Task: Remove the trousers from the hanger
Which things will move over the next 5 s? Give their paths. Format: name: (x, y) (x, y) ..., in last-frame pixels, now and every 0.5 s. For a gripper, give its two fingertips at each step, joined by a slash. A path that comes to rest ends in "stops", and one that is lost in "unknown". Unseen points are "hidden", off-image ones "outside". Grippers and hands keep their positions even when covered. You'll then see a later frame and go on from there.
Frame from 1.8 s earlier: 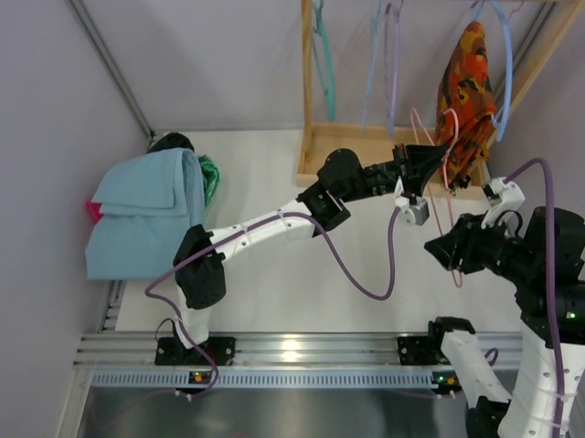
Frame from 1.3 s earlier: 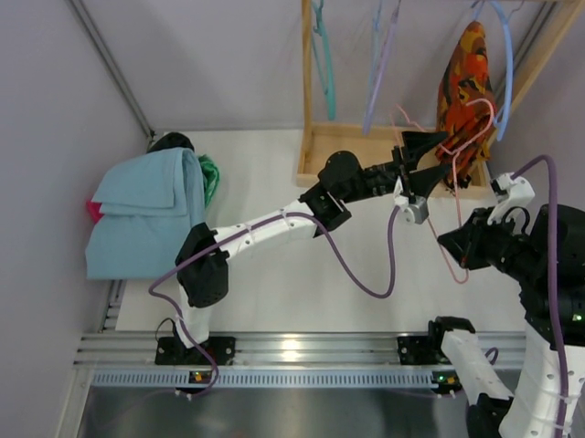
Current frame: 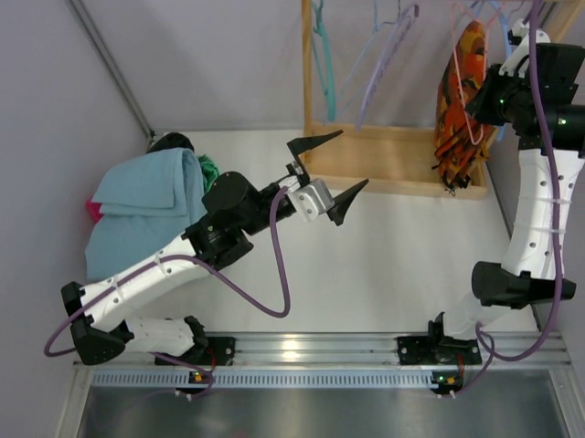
pink wire hanger: (472, 62) (443, 61) (415, 62) (411, 61) (405, 62) (399, 65) stops
thick blue plastic hanger: (495, 64) (495, 64) (495, 64) (495, 64) (495, 64) (495, 64) (495, 64) (495, 65) (499, 60) (500, 58) (487, 76)
robot's left gripper: (344, 132)/(367, 178) (334, 132)/(360, 177) (329, 132)/(356, 175) (327, 135)/(354, 177) (331, 146)/(355, 186) (338, 156)/(361, 195) (338, 155)/(361, 194) (338, 156)/(361, 195) (337, 156)/(360, 195) (340, 157)/(362, 196) (352, 165)/(371, 204)
robot's right gripper: (466, 107)/(466, 107) (447, 100)/(447, 100) (405, 107)/(405, 107) (403, 109)/(420, 109) (433, 119)/(470, 118) (506, 94)/(536, 109) (496, 76)/(506, 92) (475, 73)/(475, 76) (477, 66)/(477, 67) (480, 57)/(480, 58) (469, 86)/(468, 87)

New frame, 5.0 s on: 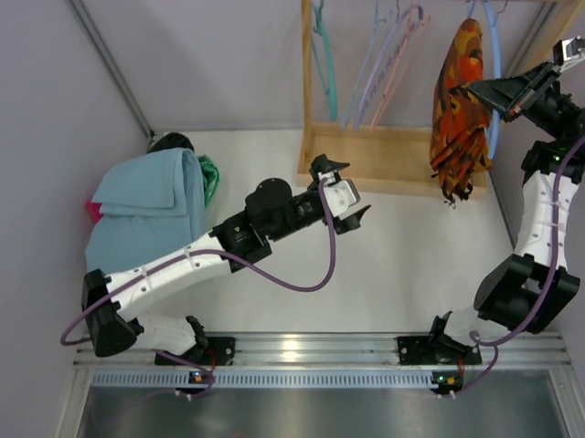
orange camouflage trousers: (459, 111) (443, 153) (451, 189) (450, 190) (447, 188) stops
thick blue plastic hanger: (488, 73) (475, 111) (477, 144) (476, 147) stops
robot's left gripper: (350, 165)/(369, 204) (406, 168)/(423, 204) (436, 166)/(454, 199) (444, 179)/(462, 209) (434, 181)/(454, 212) (431, 171)/(452, 202) (438, 164)/(459, 193) (442, 165)/(462, 192) (437, 161)/(459, 189) (435, 162)/(459, 194) (430, 171)/(450, 201)
robot's right gripper: (470, 84)/(469, 85) (455, 125)/(455, 126) (453, 144)/(453, 145) (452, 146)/(452, 146) (450, 146)/(450, 147) (449, 144)/(449, 145) (448, 146)/(448, 146) (449, 146)/(449, 147) (450, 144)/(450, 145) stops

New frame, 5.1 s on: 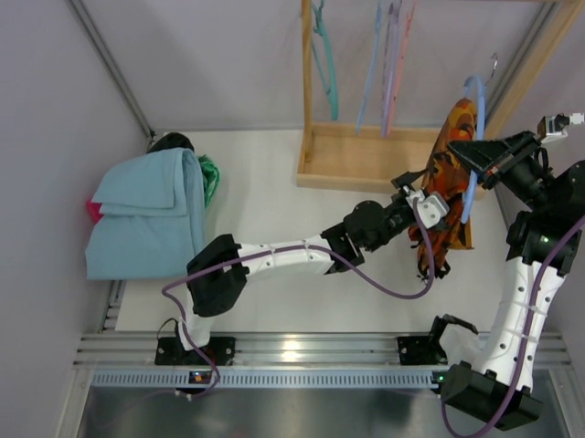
orange camouflage trousers: (445, 188) (445, 179) (433, 181) (433, 191) (447, 190) (440, 186) (451, 143) (433, 93) (380, 181) (313, 196) (227, 180)
thick blue plastic hanger: (473, 144) (475, 139) (469, 141) (472, 158) (469, 180) (466, 205) (463, 213) (462, 218) (476, 203) (478, 195) (476, 188)
robot's left gripper: (428, 169)/(448, 197) (449, 160)/(458, 172) (437, 161)/(443, 169) (434, 160)/(440, 169) (439, 135)/(445, 144) (438, 124)/(444, 133) (445, 94)/(453, 104) (401, 29)/(415, 39) (373, 141)/(380, 152) (294, 145)/(304, 154) (194, 103)/(207, 106)
robot's right gripper: (451, 142)/(451, 143) (451, 142)/(451, 142) (453, 147)/(453, 147) (460, 164)/(460, 165) (455, 185)/(455, 186) (462, 212)/(462, 213) (463, 220)/(463, 221) (464, 228)/(464, 229) (477, 210)/(478, 211) (481, 203)/(481, 204) (481, 196)/(482, 197)

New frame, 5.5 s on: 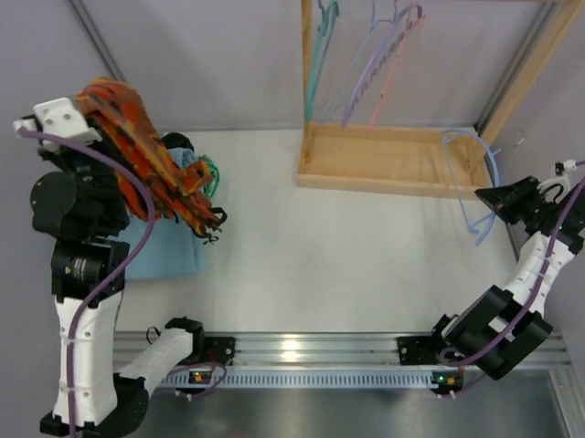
orange camouflage trousers: (142, 157) (75, 232) (125, 202) (137, 194) stops
thick blue plastic hanger: (474, 183) (470, 175) (468, 169) (474, 147) (471, 130) (480, 95) (491, 76) (495, 70) (481, 63) (449, 55) (433, 55)
robot's left gripper: (75, 119)/(90, 115) outside (78, 142)/(90, 139) (140, 138)/(165, 139) (139, 132)/(181, 138) (165, 133)/(204, 144) (173, 140)/(210, 149) (170, 146)/(208, 153) (171, 147)/(209, 153) (172, 149)/(209, 155) (180, 153)/(216, 158)
robot's right gripper: (477, 191)/(478, 192) (474, 180)/(475, 181) (469, 177)/(470, 178) (479, 158)/(479, 159) (473, 145)/(474, 146) (479, 101)/(481, 102) (478, 87)/(480, 87) (482, 86)/(484, 87) (473, 71)/(475, 72) (434, 64)/(436, 65) (417, 63)/(419, 63)

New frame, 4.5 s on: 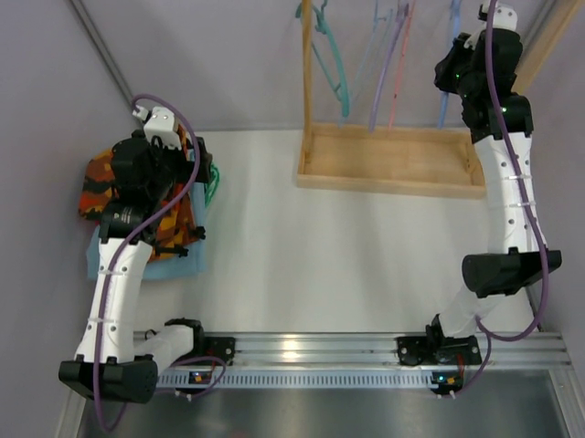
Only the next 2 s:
thick blue plastic hanger: (451, 55) (434, 55) (417, 57) stops
robot's left gripper: (172, 149)/(209, 155) (177, 151)/(213, 156) (196, 156)/(228, 162) (239, 137)/(269, 150) (264, 155)/(293, 167)
robot's right gripper: (438, 66)/(440, 66) (418, 63)/(420, 63) (392, 72)/(424, 78) (442, 102)/(477, 110) (408, 185)/(436, 186)

